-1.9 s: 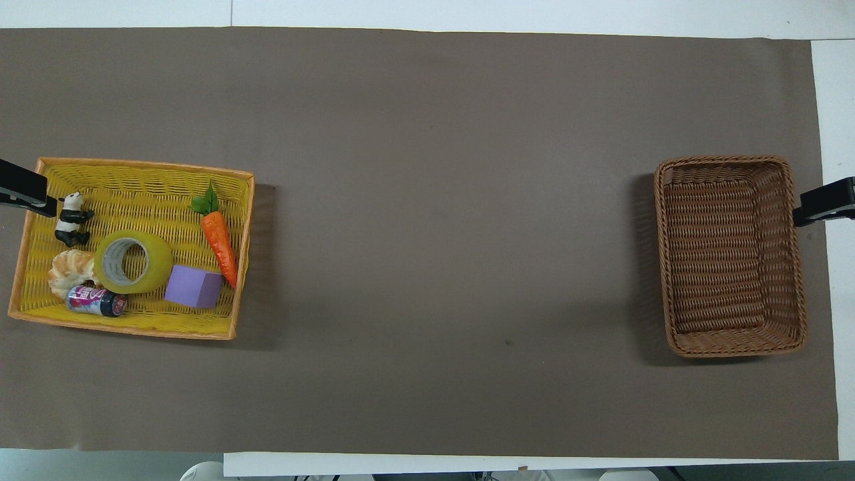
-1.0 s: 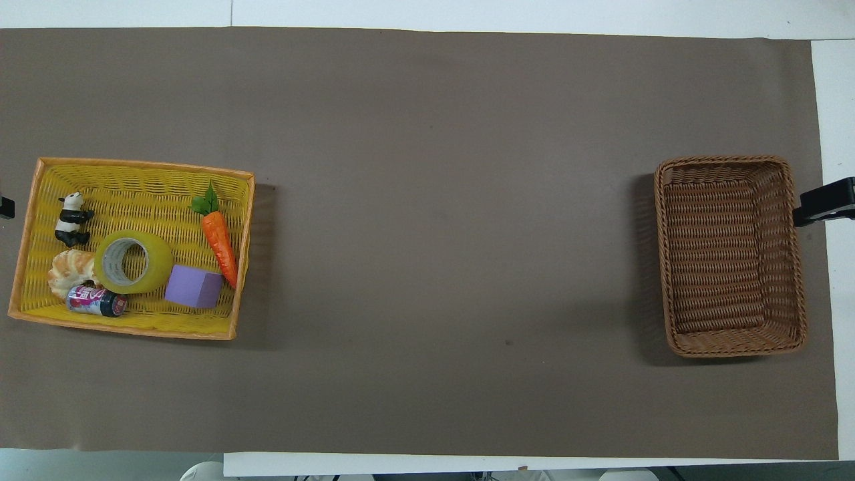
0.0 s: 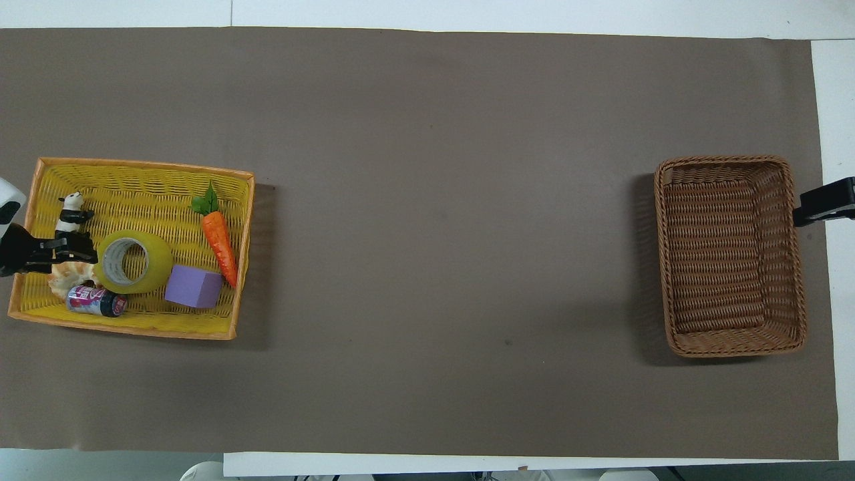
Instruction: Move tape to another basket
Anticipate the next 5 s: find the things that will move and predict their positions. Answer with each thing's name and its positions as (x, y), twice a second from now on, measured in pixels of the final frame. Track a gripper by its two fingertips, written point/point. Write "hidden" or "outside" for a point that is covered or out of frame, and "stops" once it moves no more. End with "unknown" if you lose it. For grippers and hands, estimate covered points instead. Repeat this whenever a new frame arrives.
yellow tape roll: (134, 262) (134, 262) (134, 262) (138, 269) (138, 226) (272, 211) (346, 212) (354, 214) stops
robot's left gripper: (91, 259)/(49, 269) (110, 266)/(79, 274) (123, 275)/(97, 281) (120, 276)/(109, 278) (92, 242)/(79, 244) (252, 212)/(239, 216) (330, 224)/(318, 229) stops
robot's right gripper: outside/(800, 218) outside/(800, 218) outside/(800, 218) outside/(800, 218) outside/(800, 218) outside/(800, 218) outside/(800, 218) (791, 206)/(733, 213) (588, 185)/(561, 171) (453, 184)/(427, 162) (430, 203)/(402, 184)

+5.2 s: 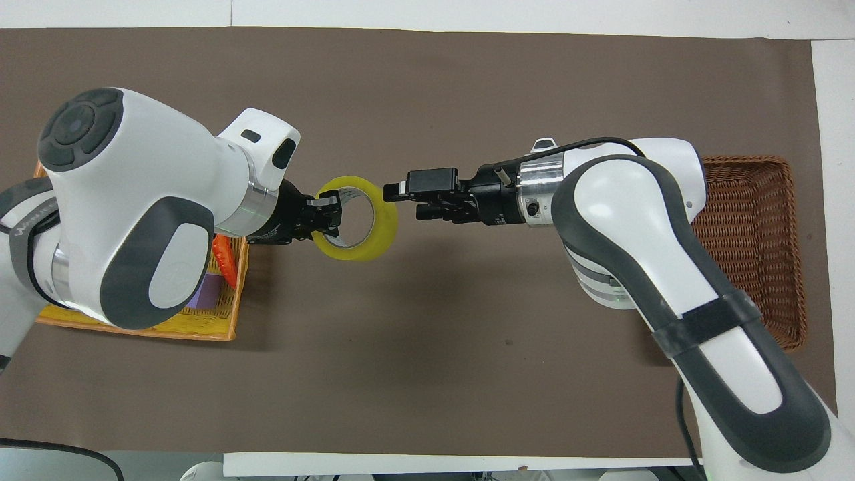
yellow tape roll: (355, 218) (355, 218) (355, 218) (354, 219) (360, 216) (511, 196) (642, 212) (731, 243) (719, 254) (726, 257) (734, 257)
robot's left gripper: (331, 228)/(318, 232) (331, 228)/(318, 232) (330, 228)/(317, 233) (333, 226)/(315, 233) (259, 185)/(200, 207) (88, 184)/(27, 198) (66, 185)/(4, 201) (5, 205)/outside (24, 198)/outside (27, 199)/outside (48, 199)/outside
robot's right gripper: (418, 211)/(389, 194) (403, 221)/(371, 208) (391, 218)/(372, 210) (391, 219)/(372, 211) (395, 218)/(377, 210) (538, 195)/(526, 187) (716, 212)/(708, 204) (763, 244)/(755, 238) (745, 256)/(737, 253) (761, 256)/(744, 254) (810, 233)/(783, 239)

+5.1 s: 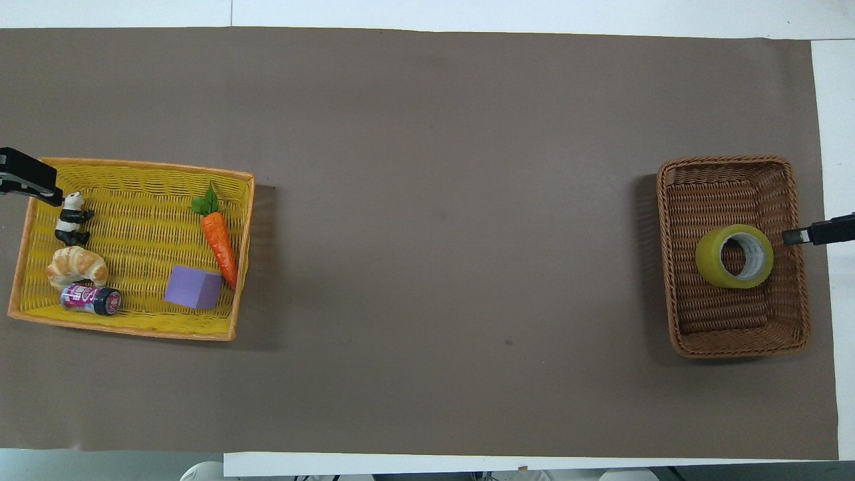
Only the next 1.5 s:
robot's right gripper: (814, 228)/(785, 236) (843, 202)/(784, 216) outside/(791, 201) outside/(795, 211)

